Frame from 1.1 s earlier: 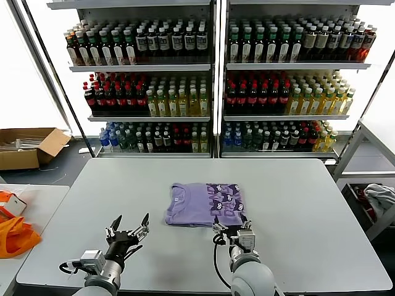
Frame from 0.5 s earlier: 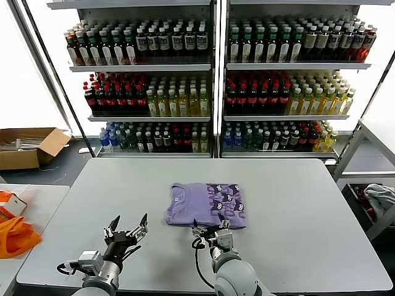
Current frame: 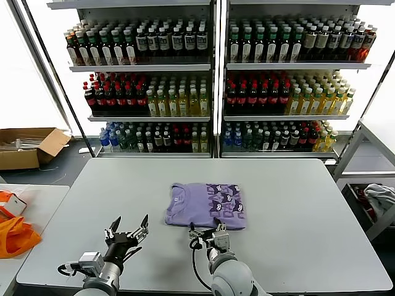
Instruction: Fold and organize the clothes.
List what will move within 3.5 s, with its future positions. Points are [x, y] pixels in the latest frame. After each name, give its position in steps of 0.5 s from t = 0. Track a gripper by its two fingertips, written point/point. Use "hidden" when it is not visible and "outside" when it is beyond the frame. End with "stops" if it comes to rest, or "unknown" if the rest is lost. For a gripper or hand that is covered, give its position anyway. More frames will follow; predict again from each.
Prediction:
robot's left gripper: [122, 217]/[148, 214] [123, 217]/[149, 215] [125, 213]/[151, 212] [118, 209]/[146, 208] stops
robot's right gripper: [214, 221]/[190, 226] [222, 216]/[198, 220] [262, 200]/[237, 203] [279, 197]/[252, 198] [285, 196]/[259, 197] [285, 197]/[258, 199] stops

